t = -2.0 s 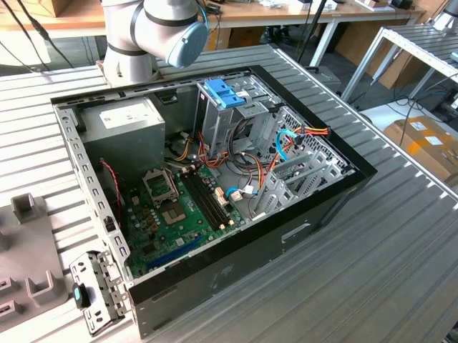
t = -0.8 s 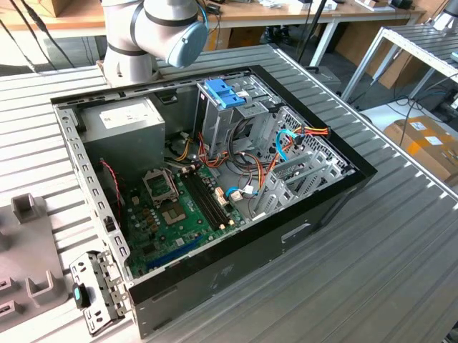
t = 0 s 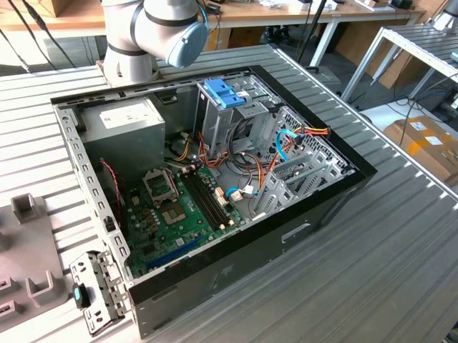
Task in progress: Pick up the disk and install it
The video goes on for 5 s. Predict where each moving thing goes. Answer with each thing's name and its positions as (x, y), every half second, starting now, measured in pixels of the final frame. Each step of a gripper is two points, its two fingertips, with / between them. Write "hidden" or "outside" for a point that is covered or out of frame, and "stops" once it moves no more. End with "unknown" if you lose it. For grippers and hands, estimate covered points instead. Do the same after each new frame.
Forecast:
hard drive in blue caddy: hidden hidden hidden hidden hidden hidden hidden hidden (30, 53) (51, 51) (78, 49)
gripper: outside outside outside outside outside outside outside outside outside/(2, 19) (37, 6)/(42, 17) (61, 5)/(66, 16)

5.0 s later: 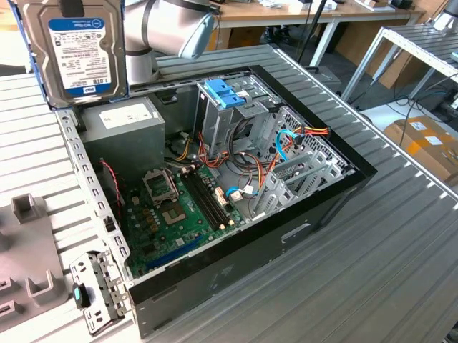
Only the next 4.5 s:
hard drive in blue caddy: (78, 49) (96, 49) (112, 47) (127, 46) (143, 44) (162, 43) (177, 41) (190, 40) (204, 38) (217, 37)
gripper: (61, 5)/(66, 16) (87, 5)/(93, 14) (104, 4)/(111, 13) (121, 3)/(128, 12) (139, 3)/(146, 12) (158, 2)/(165, 11) (176, 2)/(184, 10) (200, 1)/(208, 9) (218, 0)/(227, 8) (224, 0)/(233, 7)

